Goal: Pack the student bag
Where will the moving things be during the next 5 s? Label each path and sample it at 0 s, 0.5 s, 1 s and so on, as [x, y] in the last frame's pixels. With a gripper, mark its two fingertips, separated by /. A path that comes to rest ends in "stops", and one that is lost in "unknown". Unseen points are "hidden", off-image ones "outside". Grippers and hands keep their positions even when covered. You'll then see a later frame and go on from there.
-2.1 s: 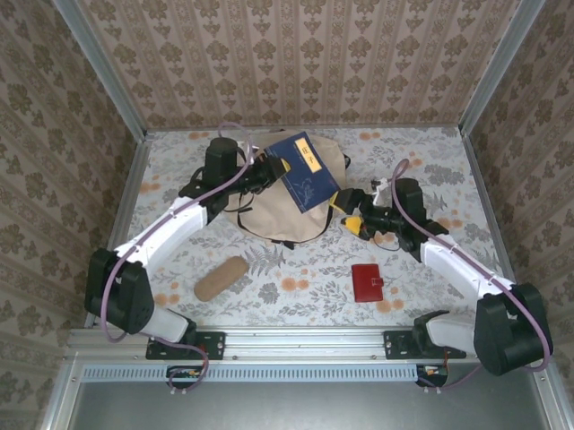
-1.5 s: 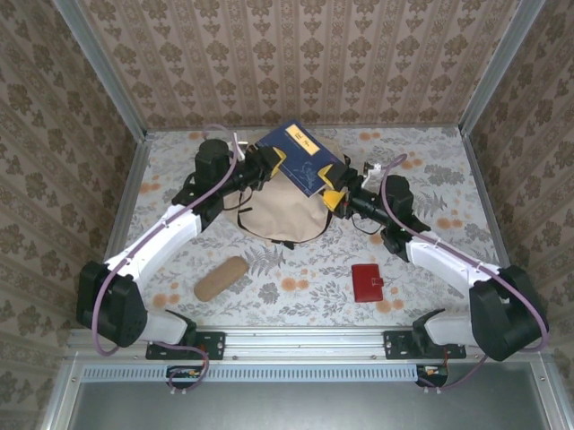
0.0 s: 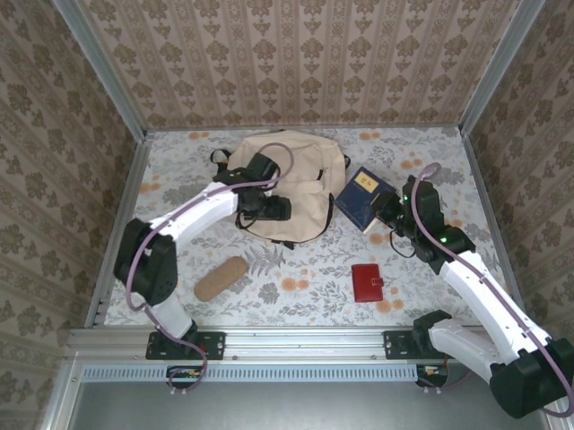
blue book with yellow label: [366, 199] [372, 207] [379, 216] [368, 216] [336, 204] [318, 193] [305, 183] [300, 180] [300, 180] hidden hidden
beige backpack: [286, 185] [289, 186] [292, 186] [295, 186] [298, 185] [298, 184] [299, 184] stops
robot's left gripper: [262, 215]/[284, 215] [271, 227]/[279, 227] [281, 211]/[281, 211] [300, 167]/[300, 167] [307, 164]/[307, 164] [308, 164]/[308, 164] [305, 167]/[305, 167] [299, 171]/[299, 171] [286, 185]/[300, 180] [249, 201]/[267, 192] [263, 204]/[273, 196]
robot's right gripper: [376, 201]/[378, 202] [378, 206]/[380, 208] [383, 213]/[386, 214] [378, 223]/[380, 224] [355, 204]/[356, 206] [334, 195]/[335, 197] [315, 183]/[316, 185] [314, 178]/[321, 195] [342, 208]/[354, 224] [362, 203]/[384, 216] [339, 210]/[362, 218]

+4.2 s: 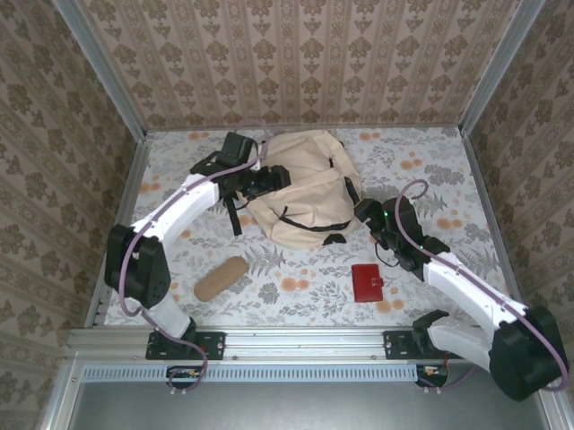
robot's left gripper: [269, 190]/[288, 183] [253, 203]/[269, 195] [269, 198]/[275, 193] [271, 181]/[271, 181] [273, 179]/[273, 179] [274, 179]/[274, 179] [273, 179]/[273, 179] [268, 184]/[268, 184] [269, 189]/[269, 189] [245, 200]/[261, 189] [273, 223]/[285, 212]
robot's right gripper: [360, 207]/[375, 225] [348, 201]/[371, 211] [337, 211]/[360, 218] [315, 214]/[337, 215] [286, 215]/[305, 214] [286, 201]/[298, 205] [286, 200]/[287, 200] [296, 214]/[296, 214] [313, 217]/[314, 217] [290, 219]/[290, 219] [288, 226]/[289, 226]

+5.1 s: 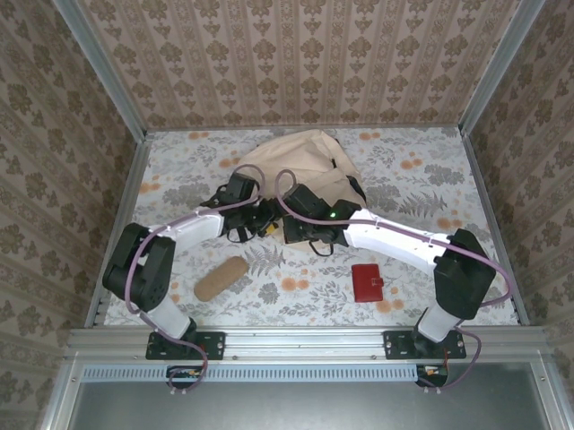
beige backpack: [303, 187] [303, 187] [303, 187] [302, 186] [296, 186] [293, 187] [291, 188] stops
robot's left gripper: [277, 225]/[287, 214] [281, 223]/[281, 222] [277, 218]/[277, 218] [274, 216]/[274, 216] [259, 210]/[259, 210] [254, 207]/[254, 207] [231, 216]/[244, 204] [255, 224]/[267, 208] [263, 219]/[266, 215] [261, 217]/[263, 216] [250, 210]/[251, 209]
robot's right gripper: [291, 228]/[291, 228] [297, 232]/[298, 231] [310, 222]/[311, 222] [314, 214]/[315, 214] [313, 214]/[314, 214] [324, 212]/[324, 212] [283, 220]/[284, 220] [273, 219]/[273, 219] [295, 221]/[295, 221] [314, 215]/[315, 215] [320, 211]/[321, 211]

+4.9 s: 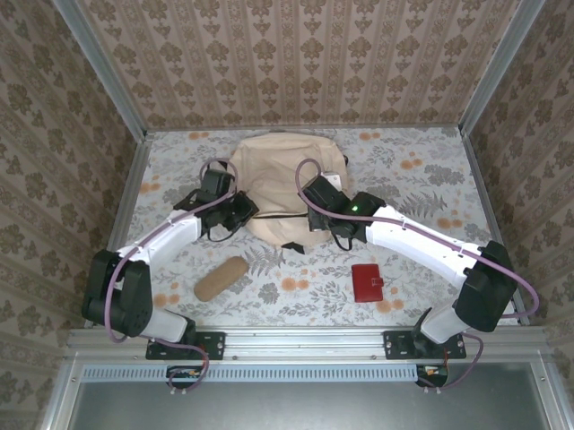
beige backpack: [287, 188] [284, 188] [282, 189] [281, 190] [281, 190] [281, 190] [280, 190] [275, 190] [271, 191] stops
robot's left gripper: [254, 212]/[255, 211] [242, 212]/[243, 211] [225, 212]/[231, 207] [240, 227]/[255, 211] [262, 227]/[267, 220] [265, 226]/[266, 225] [258, 227]/[259, 226] [240, 223]/[241, 222] [225, 231]/[237, 223] [250, 214]/[268, 214] [272, 234]/[282, 235]
robot's right gripper: [324, 211]/[325, 211] [324, 210]/[325, 210] [306, 217]/[307, 217] [290, 225]/[291, 224] [296, 223]/[296, 223] [316, 208]/[317, 208] [328, 196]/[329, 195] [317, 197]/[318, 197] [308, 204]/[309, 203] [301, 207]/[302, 207] [308, 211]/[308, 211]

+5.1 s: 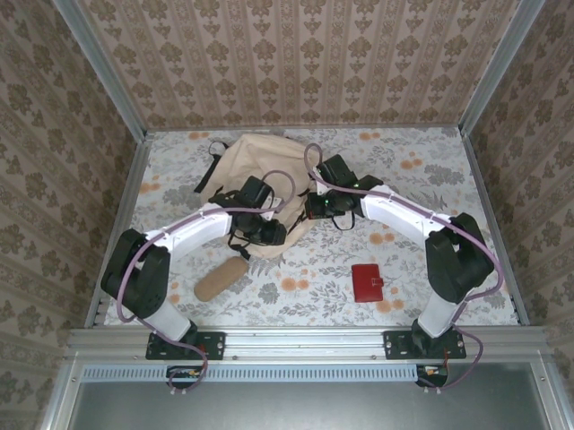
beige backpack: [266, 193] [266, 193] [266, 193] [265, 193] [265, 193] [268, 194] [270, 194] [284, 196] [289, 197] [291, 200] [293, 203]
robot's left gripper: [274, 239]/[282, 240] [278, 243]/[281, 244] [273, 238]/[285, 242] [282, 233]/[297, 236] [288, 236]/[292, 238] [289, 239]/[289, 239] [289, 236]/[294, 238] [272, 211]/[290, 212] [239, 210]/[267, 205] [233, 213]/[262, 206] [239, 214]/[267, 207]
robot's right gripper: [309, 210]/[309, 210] [311, 206]/[312, 206] [310, 209]/[311, 209] [309, 209]/[310, 209] [312, 209]/[313, 209] [316, 204]/[317, 204] [325, 201]/[325, 201] [351, 199]/[351, 199] [342, 209]/[367, 215] [324, 237]/[343, 249] [326, 239]/[329, 241]

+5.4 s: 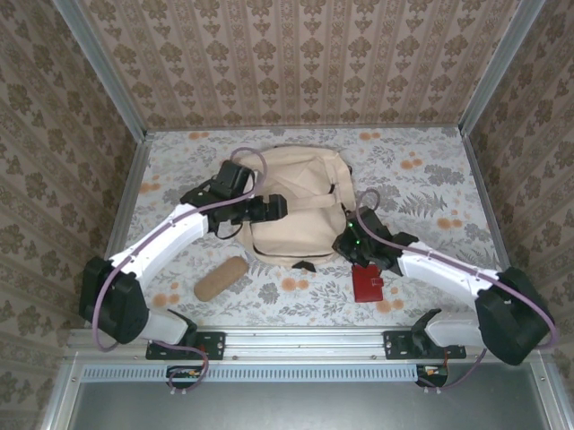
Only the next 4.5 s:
robot's left gripper: [254, 214]/[282, 210] [297, 195]/[319, 194] [327, 190]/[339, 191] [323, 194]/[331, 194] [322, 195]/[329, 195] [320, 196]/[328, 196] [318, 197]/[326, 199] [321, 197]/[331, 201] [320, 198]/[326, 201] [321, 196]/[324, 198]
robot's right gripper: [335, 246]/[338, 248] [356, 210]/[376, 224] [350, 195]/[364, 207] [347, 197]/[356, 205] [346, 195]/[355, 201] [346, 203]/[347, 204] [343, 202]/[344, 203] stops

